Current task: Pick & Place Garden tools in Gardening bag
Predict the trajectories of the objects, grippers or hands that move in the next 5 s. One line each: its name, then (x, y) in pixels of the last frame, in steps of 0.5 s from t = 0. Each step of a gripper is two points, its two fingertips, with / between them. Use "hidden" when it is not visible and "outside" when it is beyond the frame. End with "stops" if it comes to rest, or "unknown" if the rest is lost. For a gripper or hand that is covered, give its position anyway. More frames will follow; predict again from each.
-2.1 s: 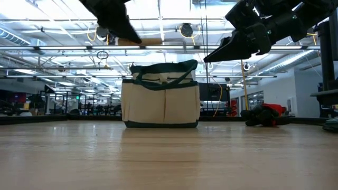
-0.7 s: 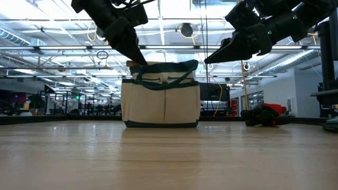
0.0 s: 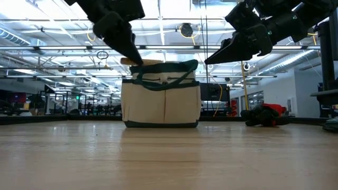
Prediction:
wooden-handled hand rake: (154, 65) (158, 52) (152, 55) (150, 55) (151, 56) (159, 60) (163, 59) (171, 56) (173, 62) (175, 60) (170, 63)
robot's left gripper: (144, 63)/(143, 63) (148, 51)/(147, 52) (142, 52)/(142, 52) (134, 52)/(133, 52) (139, 58)/(139, 59) (150, 59)/(150, 60) (150, 64)/(149, 65) (158, 58)/(156, 59) (166, 53)/(164, 54) (168, 61)/(167, 62) (157, 70)/(157, 70)
robot's right gripper: (211, 60)/(208, 61) (211, 60)/(208, 61) (211, 60)/(208, 61) (212, 61)/(208, 62) (212, 61)/(208, 62) (212, 61)/(208, 62) (211, 60)/(208, 61) (211, 60)/(208, 61) (211, 60)/(208, 61) (212, 54)/(210, 55) (213, 49)/(210, 51)

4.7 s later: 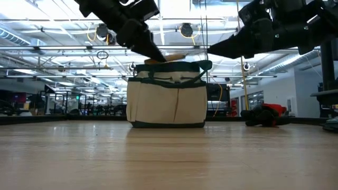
beige and green gardening bag: (167, 95) (164, 95) (163, 95) (163, 94) (163, 94) (163, 94) (164, 94) (172, 95) (186, 96) (198, 96) (198, 96)
wooden-handled hand rake: (175, 58) (166, 66) (163, 55) (160, 52) (153, 56) (150, 60) (156, 66) (172, 72) (182, 74) (191, 73) hidden
robot's left gripper: (166, 59)/(166, 60) (159, 67)/(159, 67) (156, 60)/(156, 60) (145, 57)/(145, 57) (144, 51)/(143, 51) (143, 62)/(142, 61) (148, 62)/(148, 60) (173, 71)/(173, 71) (177, 68)/(176, 69) (185, 65)/(183, 66) (188, 61)/(184, 65)
robot's right gripper: (212, 47)/(209, 49) (214, 48)/(210, 50) (217, 54)/(213, 57) (205, 53)/(205, 61) (202, 64)/(203, 71) (201, 63)/(201, 64) (202, 61)/(202, 61) stops

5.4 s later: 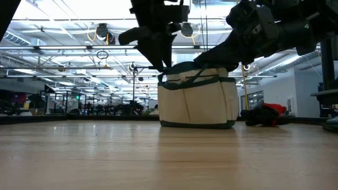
beige and green gardening bag: (198, 96) (198, 96) (192, 92) (189, 88) (181, 92) stops
black and red gardening gloves: (265, 115) (265, 115) (265, 115) (265, 115) (265, 115) (265, 115) (265, 115) (265, 115) (265, 115) (264, 117) (257, 110)
robot's left gripper: (170, 66)/(163, 70) (177, 69)/(171, 71) (171, 64)/(171, 65) (169, 59)/(168, 59) (161, 60)/(159, 59) (157, 39)/(155, 38) outside (102, 17)/(102, 16) (101, 47)/(101, 47) (110, 39)/(111, 38) (109, 40)/(110, 39)
robot's right gripper: (203, 59)/(203, 59) (202, 58)/(202, 58) (201, 48)/(201, 48) (203, 49)/(203, 49) (208, 45)/(206, 49) (214, 28)/(211, 36) (235, 58)/(236, 62) (255, 87)/(254, 85) (267, 93)/(262, 91) (269, 108)/(264, 104) (262, 111)/(261, 111)

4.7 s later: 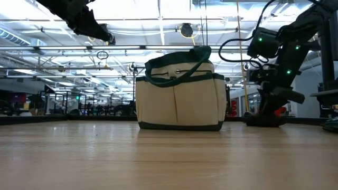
black and red gardening gloves: (264, 117) (252, 106) (220, 12) (193, 18) (176, 26) (173, 38) (170, 50) (174, 59) (174, 59) hidden hidden
robot's left gripper: (110, 40)/(110, 39) (110, 39)/(110, 38) (110, 39)/(110, 38) (111, 38)/(111, 37) (124, 32)/(124, 30) (148, 57)/(149, 54) (150, 41)/(150, 37) (151, 23)/(150, 19) (166, 44)/(166, 41) (173, 73)/(173, 73) (170, 89)/(171, 89)
robot's right gripper: (267, 112)/(265, 110) (253, 99)/(253, 98) (223, 11)/(223, 12) (197, 6)/(197, 7) (173, 22)/(173, 23) (172, 44)/(173, 45) (179, 59)/(181, 62) (183, 50)/(186, 55) (203, 46)/(197, 45) (202, 63)/(201, 62) (210, 61)/(210, 61)

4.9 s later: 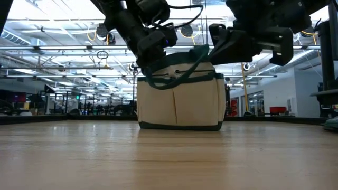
green pruning shears: (333, 125) (333, 125) (333, 125) (333, 125) (333, 125) (333, 125) (327, 125) (305, 105) (253, 24) (204, 6) (183, 9)
robot's left gripper: (170, 89)/(170, 89) (171, 74)/(171, 73) (171, 69)/(171, 68) (169, 51)/(169, 49) (164, 26)/(164, 24) (164, 26)/(164, 25) (164, 26)/(164, 24) (164, 26)/(164, 24) (164, 26)/(164, 24) (166, 23)/(166, 21) (166, 23)/(167, 21)
robot's right gripper: (209, 63)/(209, 62) (206, 59)/(206, 58) (209, 36)/(206, 39) (262, 32)/(259, 46) outside outside outside outside outside/(265, 5) outside (184, 14)/(183, 16)

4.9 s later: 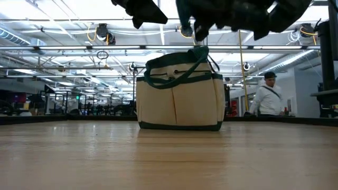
beige and green gardening bag: (180, 92) (181, 92) (182, 92) (182, 91) (183, 90) (186, 91) (188, 92) (188, 92) (189, 92) (186, 90) (182, 89)
green pruning shears: (183, 8) (183, 10) (181, 9) (178, 11) (177, 43) (179, 41) (181, 38) (181, 38) (183, 47) (181, 45) (171, 46)
robot's left gripper: (167, 22)/(167, 20) (154, 41)/(154, 39) (162, 36)/(162, 35) (164, 33)/(164, 31) (162, 35)/(161, 34) (150, 49)/(149, 49) (157, 68)/(153, 71) (165, 62)/(155, 68) (153, 73)/(152, 74) (156, 62)/(155, 62) (150, 63)/(150, 64)
robot's right gripper: (187, 0)/(185, 3) (184, 41)/(183, 43) (186, 2)/(184, 5) (177, 7)/(177, 9) (183, 56)/(183, 58) (189, 54)/(188, 55) (192, 54)/(191, 55) (191, 53)/(190, 55) (191, 53)/(191, 56) (197, 63)/(197, 66) (191, 37)/(189, 49)

